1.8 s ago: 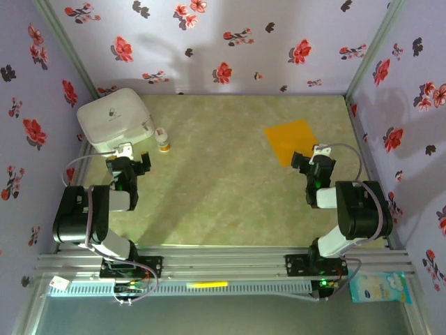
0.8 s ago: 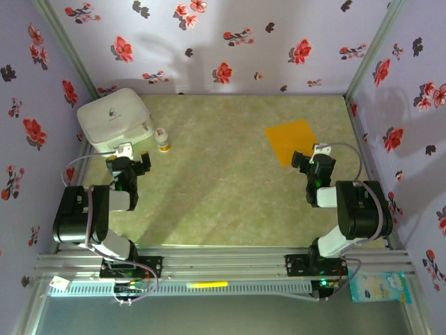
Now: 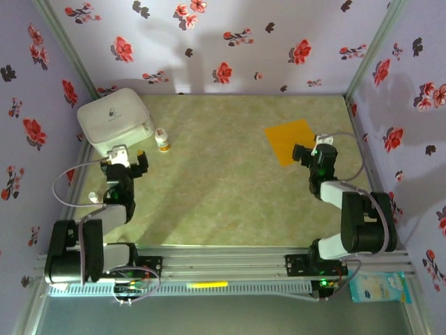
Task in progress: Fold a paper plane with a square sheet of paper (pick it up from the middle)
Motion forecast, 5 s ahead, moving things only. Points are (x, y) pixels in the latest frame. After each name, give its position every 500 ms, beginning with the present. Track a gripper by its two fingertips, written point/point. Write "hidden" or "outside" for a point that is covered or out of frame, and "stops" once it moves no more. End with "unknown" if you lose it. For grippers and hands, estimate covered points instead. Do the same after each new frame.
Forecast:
orange square paper sheet: (293, 142) (293, 142) (291, 143) (286, 146) (271, 162) (265, 171) (261, 172) (258, 173) (240, 181) (230, 186) (230, 186)
robot's left gripper: (112, 157)/(138, 151) (115, 157)/(138, 147) (147, 158)/(167, 152) (167, 162)/(186, 158) (172, 164)/(191, 159) (177, 165)/(198, 160) (194, 160)/(216, 155) (194, 158)/(217, 152) (188, 165)/(211, 159) (189, 166)/(209, 161) (220, 175)/(236, 174)
robot's right gripper: (301, 146)/(324, 151) (303, 140)/(320, 150) (292, 136)/(305, 146) (283, 143)/(295, 153) (267, 161)/(279, 171) (260, 155)/(273, 166) (258, 158)/(271, 166) (258, 160)/(268, 170) (233, 172)/(243, 183) (241, 164)/(255, 178) (283, 163)/(300, 179)

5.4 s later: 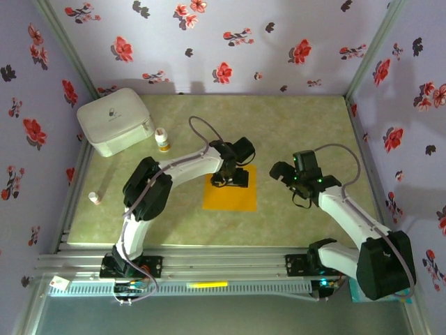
orange square paper sheet: (230, 186) (230, 186) (230, 186) (230, 186) (230, 186) (231, 186) (232, 186) (233, 185) (233, 184) (241, 179) (249, 174)
robot's left gripper: (223, 184)/(241, 184) (220, 180)/(240, 181) (219, 182)/(240, 183) (219, 184)/(239, 185) (219, 184)/(239, 186) (220, 184)/(240, 186) (223, 183)/(240, 185) (225, 183)/(239, 185) (229, 183)/(238, 183) (234, 179)/(243, 179) (242, 173)/(249, 170)
robot's right gripper: (276, 172)/(295, 185) (268, 177)/(287, 188) (267, 177)/(286, 187) (266, 177)/(286, 187) (267, 176)/(286, 186) (268, 176)/(288, 187) (271, 174)/(291, 186) (276, 171)/(296, 184) (284, 171)/(305, 185) (280, 168)/(298, 182) (275, 167)/(291, 180)

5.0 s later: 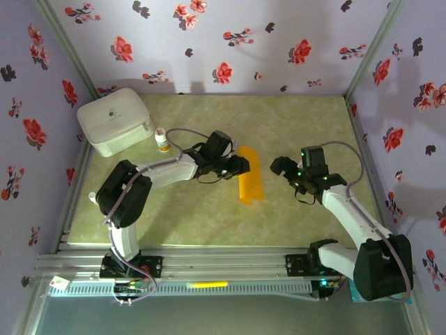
orange square paper sheet: (249, 174) (249, 183) (244, 186) (240, 188) (237, 188) (235, 190) stops
robot's left gripper: (242, 173)/(249, 170) (242, 181)/(248, 177) (233, 188)/(242, 184) (225, 187)/(236, 183) (222, 186)/(232, 184) (220, 187)/(231, 186) stops
robot's right gripper: (275, 167)/(291, 180) (267, 160)/(281, 172) (262, 164)/(274, 175) (258, 167)/(271, 178) (254, 172)/(267, 182) (253, 172)/(267, 183) (252, 174)/(266, 185) (252, 175)/(265, 185) (252, 175)/(266, 185) (252, 178)/(262, 185) (252, 179)/(261, 185)

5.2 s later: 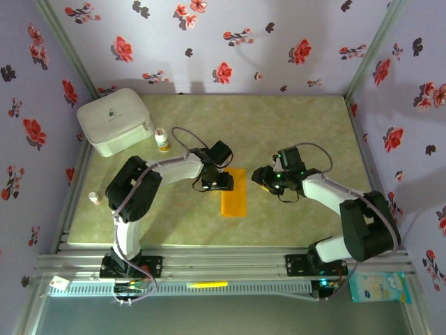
robot's left gripper: (218, 189)/(229, 189) (218, 189)/(229, 189) (218, 189)/(229, 189) (218, 189)/(229, 189) (218, 188)/(230, 187) (219, 170)/(225, 167) (234, 178)/(234, 178) (230, 190)/(230, 190) (229, 191)/(229, 191) (232, 194)/(232, 194) (229, 197)/(229, 197)
robot's right gripper: (252, 179)/(260, 185) (247, 187)/(247, 187) (240, 190)/(240, 190) (239, 190)/(239, 190) (240, 190)/(240, 190) stops

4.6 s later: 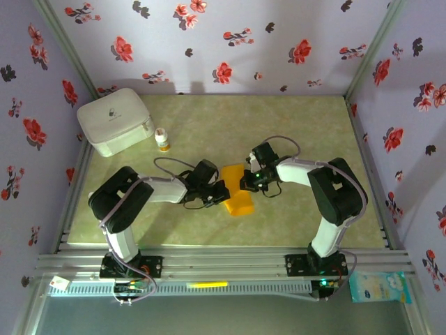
robot's left gripper: (229, 198)/(230, 198) (230, 195)/(230, 195) (231, 203)/(231, 203) (233, 203)/(233, 203) (233, 208)/(233, 208) (232, 209)/(232, 209) (232, 211)/(232, 211) (232, 216)/(232, 216) (226, 201)/(226, 201) (233, 178)/(233, 178) (229, 184)/(229, 184)

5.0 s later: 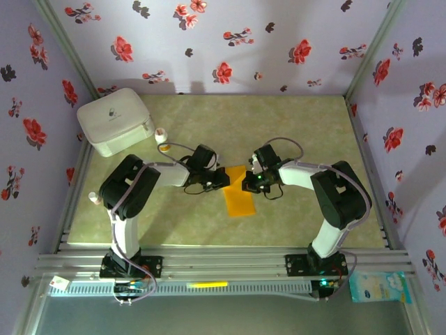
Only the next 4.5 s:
robot's left gripper: (229, 184)/(229, 184) (231, 176)/(231, 176) (229, 178)/(229, 178) (230, 173)/(230, 173) (227, 173)/(227, 173) (221, 168)/(221, 168) (226, 161)/(227, 161) (232, 182)/(232, 182) stops
robot's right gripper: (244, 190)/(244, 190) (244, 190)/(244, 190) (244, 190)/(245, 190) (244, 190)/(245, 190) (244, 190)/(245, 190) (245, 190)/(245, 190) (244, 190)/(244, 190) (244, 190)/(244, 190) (246, 187)/(251, 189) (252, 203)/(259, 207)

